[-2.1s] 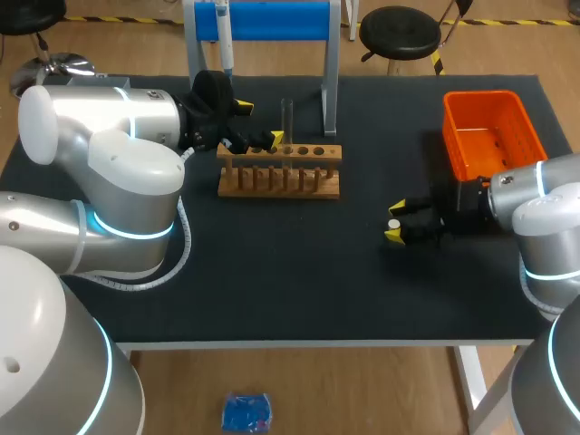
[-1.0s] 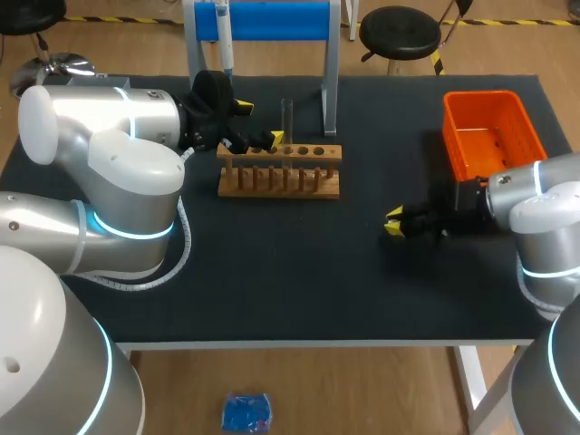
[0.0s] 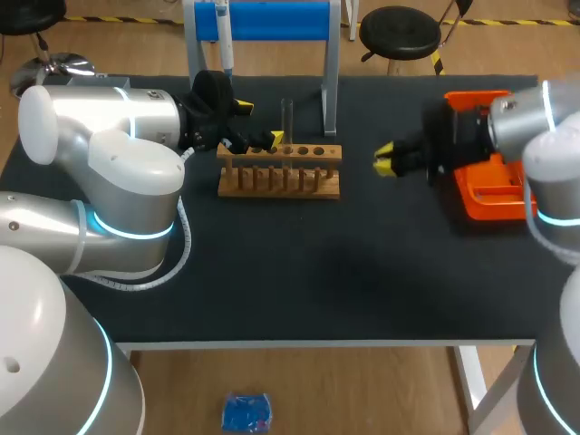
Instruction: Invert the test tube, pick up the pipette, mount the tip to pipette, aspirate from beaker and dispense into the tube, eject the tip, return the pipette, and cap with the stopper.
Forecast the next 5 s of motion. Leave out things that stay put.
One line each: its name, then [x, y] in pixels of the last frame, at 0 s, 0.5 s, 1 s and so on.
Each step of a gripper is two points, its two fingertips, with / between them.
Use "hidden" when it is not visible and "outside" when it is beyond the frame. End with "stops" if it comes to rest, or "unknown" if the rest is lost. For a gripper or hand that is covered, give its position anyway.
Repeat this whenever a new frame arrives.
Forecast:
white stopper: [382, 163] [352, 135] [322, 108] [293, 80] [293, 80] [292, 81] [289, 84] [286, 87] stops
robot's right gripper: [373, 168]/[374, 161] [339, 105]/[340, 98] [296, 85]/[296, 79] [284, 84]/[285, 78] [284, 84]/[285, 78] [284, 85]/[284, 79] [280, 88]/[281, 82] [277, 89]/[278, 83] [273, 94]/[274, 88] stops

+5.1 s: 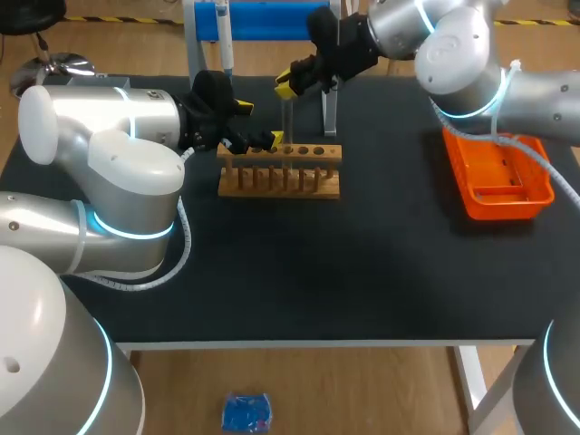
white stopper: [284, 88] [285, 88] [285, 88] [284, 90] [285, 89] [285, 95] [286, 97] stops
robot's right gripper: [275, 92]/[275, 86] [275, 92]/[276, 87] [276, 94]/[276, 88] [274, 96]/[275, 90] [276, 93]/[276, 88] [276, 101]/[276, 95] [276, 104]/[277, 99] [277, 106]/[277, 101] [275, 106]/[278, 81] [282, 95]/[280, 70] [286, 88]/[282, 76]

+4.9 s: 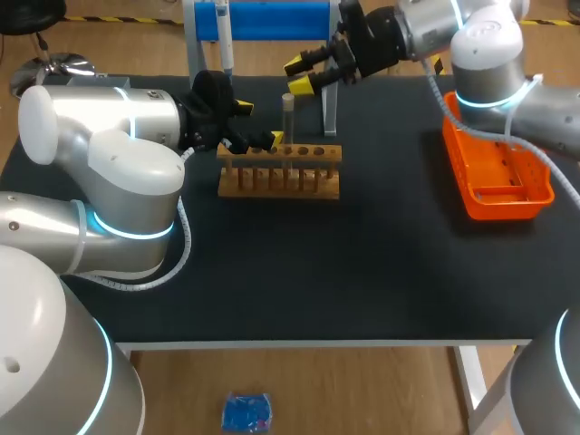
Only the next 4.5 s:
robot's right gripper: [286, 89]/[282, 74] [286, 80]/[286, 80] [284, 82]/[284, 82] [281, 85]/[281, 85] [280, 90]/[280, 90] [279, 94]/[279, 94] [278, 96]/[278, 96] [278, 92]/[278, 92] [280, 81]/[275, 70] [287, 85]/[275, 53]

